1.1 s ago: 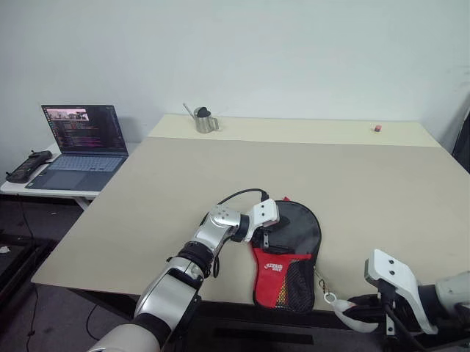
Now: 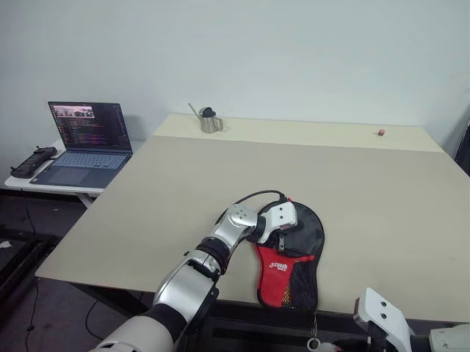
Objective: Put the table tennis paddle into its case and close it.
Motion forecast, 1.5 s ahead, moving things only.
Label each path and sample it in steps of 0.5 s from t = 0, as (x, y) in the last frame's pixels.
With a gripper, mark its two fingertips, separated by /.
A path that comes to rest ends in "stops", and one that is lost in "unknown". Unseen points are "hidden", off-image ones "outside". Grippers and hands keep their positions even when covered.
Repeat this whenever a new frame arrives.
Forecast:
black and red paddle case: (290, 254) (289, 254) (280, 253) (274, 252)
grey pom-pom zipper pull: (327, 348) (299, 347) (288, 336) (297, 315)
left gripper: (303, 225)/(309, 255) (302, 225)/(308, 255) (291, 222)/(299, 252) (248, 217)/(261, 242)
right gripper: (333, 342)/(330, 351) (328, 318)/(319, 348) (331, 242)/(319, 269) (330, 199)/(315, 220)

